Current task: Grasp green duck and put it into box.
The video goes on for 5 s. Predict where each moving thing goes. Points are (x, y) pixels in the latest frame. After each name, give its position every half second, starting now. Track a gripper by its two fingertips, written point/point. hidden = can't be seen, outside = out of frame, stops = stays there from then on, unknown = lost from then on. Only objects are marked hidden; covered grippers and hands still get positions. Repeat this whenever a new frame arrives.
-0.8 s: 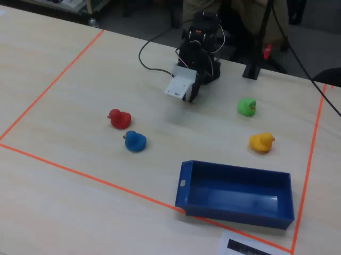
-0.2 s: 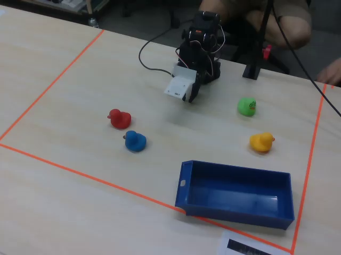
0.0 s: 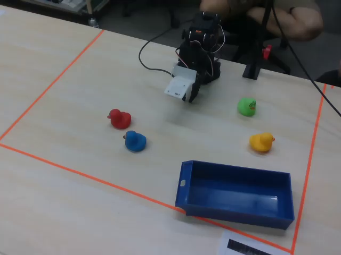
green rubber duck: (247, 107) (247, 107) (247, 107) (247, 107) (247, 107) (247, 107) (247, 107) (247, 107) (247, 107) hidden (245, 120)
gripper: (185, 103)/(187, 103) (185, 103)/(187, 103) (185, 103)/(187, 103) (180, 95)/(186, 98) (183, 73)/(197, 78) (229, 89)/(247, 91) (242, 92)/(260, 92) (249, 103)/(266, 102) (238, 110)/(255, 109) (237, 108)/(243, 108) (229, 115)/(233, 115)

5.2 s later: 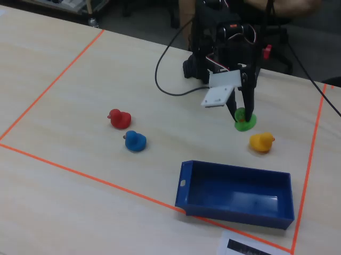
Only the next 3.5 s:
green rubber duck: (245, 120) (238, 159) (226, 179) (225, 187) stops
gripper: (239, 126)/(243, 126) (233, 167)/(238, 168) (218, 180)/(226, 182) (222, 141)/(223, 141) (199, 93)/(199, 93) (192, 103)/(192, 103) (188, 103)/(188, 103) (182, 101)/(182, 102)

